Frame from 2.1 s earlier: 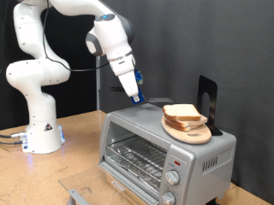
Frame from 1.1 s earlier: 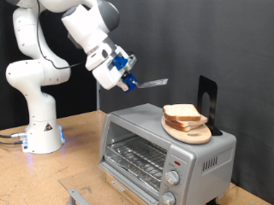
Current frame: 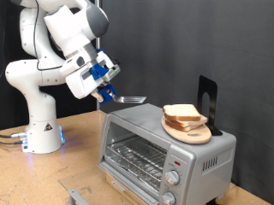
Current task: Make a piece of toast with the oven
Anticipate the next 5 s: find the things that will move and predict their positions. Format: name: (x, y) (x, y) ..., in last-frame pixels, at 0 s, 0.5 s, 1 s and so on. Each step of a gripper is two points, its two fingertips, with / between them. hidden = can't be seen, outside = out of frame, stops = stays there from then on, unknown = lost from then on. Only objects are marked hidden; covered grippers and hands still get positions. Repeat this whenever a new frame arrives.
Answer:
spatula with blue grip block: (115, 94) (109, 97) (107, 97) (109, 97) (119, 99) (127, 101) (131, 101) (133, 100) (136, 100) (138, 98) (141, 97)
gripper: (103, 100)/(109, 94) (97, 101)/(103, 96) (95, 101)/(101, 96) (95, 98)/(102, 93) (107, 101)/(113, 96) (115, 102)/(121, 97) (118, 103)/(124, 98) (120, 103)/(126, 98) (124, 101)/(129, 96) (124, 98)/(130, 93) (126, 98)/(131, 93)

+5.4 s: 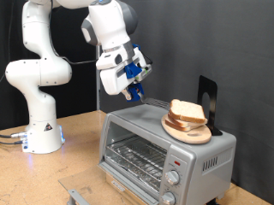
spatula with blue grip block: (143, 96) (148, 100) (154, 104) (157, 105) (160, 105) (163, 106) (164, 105) (170, 101) (156, 103) (145, 99) (128, 97)
slice of white bread: (187, 111) (189, 113) (191, 114) (191, 114) (192, 114) (192, 114) (192, 114) (193, 105) (180, 107) (168, 101) (151, 98)
gripper: (131, 98)/(137, 92) (137, 101)/(143, 96) (141, 106)/(148, 101) (145, 109)/(151, 104) (148, 110)/(154, 105) (152, 108)/(158, 103) (153, 107)/(159, 103) (159, 105)/(164, 100) (146, 106)/(151, 101) (131, 100)/(135, 95) (117, 101)/(121, 95)

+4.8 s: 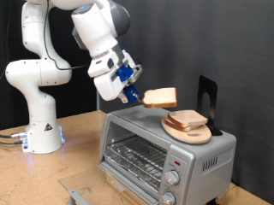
spatula with blue grip block: (138, 96) (111, 96) (88, 95) (76, 105) (68, 130) (69, 147) (77, 149) (86, 151) (95, 151) (104, 150) (113, 148)
slice of white bread: (160, 98) (134, 97) (113, 96) (100, 107) (92, 135) (93, 152) (103, 153) (113, 155) (123, 155) (131, 153) (140, 151)
gripper: (127, 100)/(131, 94) (100, 101)/(104, 94) (71, 100)/(76, 93) (65, 108)/(70, 102) (55, 137)/(62, 130) (52, 156)/(59, 149) (59, 153)/(63, 145) (72, 159)/(75, 151) (89, 156)/(91, 149) (100, 155)/(100, 148) (108, 152)/(108, 146)

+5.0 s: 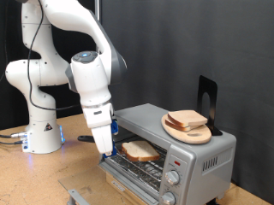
spatula with blue grip block: (113, 148) (104, 149) (95, 150) (98, 147) (105, 146) (102, 145) (87, 144) (80, 140) (84, 129) (93, 114) (102, 99)
slice of white bread: (140, 151) (137, 152) (134, 154) (138, 152) (143, 150) (146, 150) stops
gripper: (108, 152)/(108, 146) (103, 155)/(102, 149) (90, 155)/(90, 148) (94, 152)/(93, 146) (102, 151)/(101, 144) (101, 151)/(100, 144) (82, 151)/(82, 144) (74, 146)/(74, 139) (72, 130)/(72, 122) (72, 107)/(72, 100) (93, 100)/(92, 93)

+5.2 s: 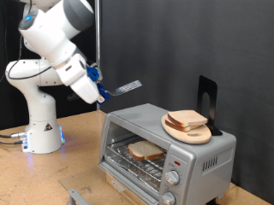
spatula with blue grip block: (105, 93) (127, 96) (143, 96) (145, 104) (148, 109) stops
gripper: (102, 100)/(100, 94) (124, 101)/(122, 96) (139, 100)/(137, 96) (141, 110)/(139, 105) (144, 112)/(140, 104) (149, 110)/(142, 103) (150, 108)/(142, 104) (146, 113)/(139, 108) (144, 113)/(138, 108) (144, 103)/(138, 98) (141, 97)/(136, 90)

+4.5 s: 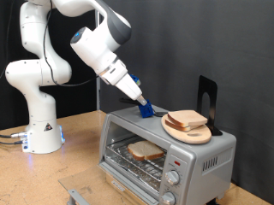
gripper: (144, 103)/(138, 98) (141, 97)/(136, 90) (140, 80)/(136, 71) (129, 72)/(124, 64) (114, 83)/(116, 64) (108, 83)/(113, 62) (81, 92)/(91, 69) (71, 104)/(82, 81) (60, 102)/(70, 77) (42, 130)/(56, 105) (35, 162)/(52, 138)

